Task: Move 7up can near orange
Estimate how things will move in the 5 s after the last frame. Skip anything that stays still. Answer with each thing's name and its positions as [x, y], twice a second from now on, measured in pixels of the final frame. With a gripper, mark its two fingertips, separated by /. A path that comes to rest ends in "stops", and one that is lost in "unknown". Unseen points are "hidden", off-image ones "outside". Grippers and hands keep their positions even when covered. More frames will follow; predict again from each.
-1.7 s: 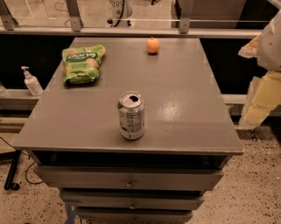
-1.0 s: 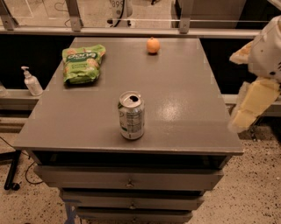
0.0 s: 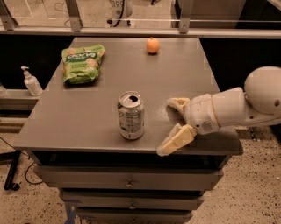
silver 7up can: [131, 115] [131, 115] [131, 115] [131, 115] [132, 113] [136, 107] [147, 96] [160, 68] [163, 62] [165, 58] [175, 50]
white gripper with yellow fingers: [160, 153]/[168, 102] [152, 153]/[160, 102] [143, 149]/[151, 100] [132, 143]/[142, 96] [129, 134]/[138, 99] [132, 123]/[140, 99] [144, 112]/[151, 88] [158, 86]/[165, 60] [160, 80]/[168, 54] [162, 76]/[169, 50] [171, 67]/[178, 44]

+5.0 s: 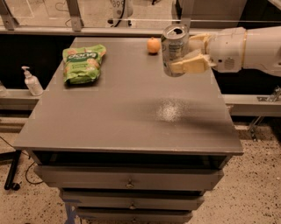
silver 7up can: [175, 50] [174, 48] [171, 42] [168, 36] [169, 30] [170, 33] [170, 36] [171, 38] [172, 40] [174, 41] [174, 42]
white gripper with yellow fingers: [171, 67]/[178, 44] [169, 63]/[177, 43] [165, 56]/[173, 39] [161, 48]/[170, 33] [162, 41]/[171, 28] [163, 43]/[172, 30] [163, 44]/[173, 33] [164, 46]/[173, 35] [165, 47]/[174, 37] [167, 48]/[176, 37] [163, 53]/[179, 35]

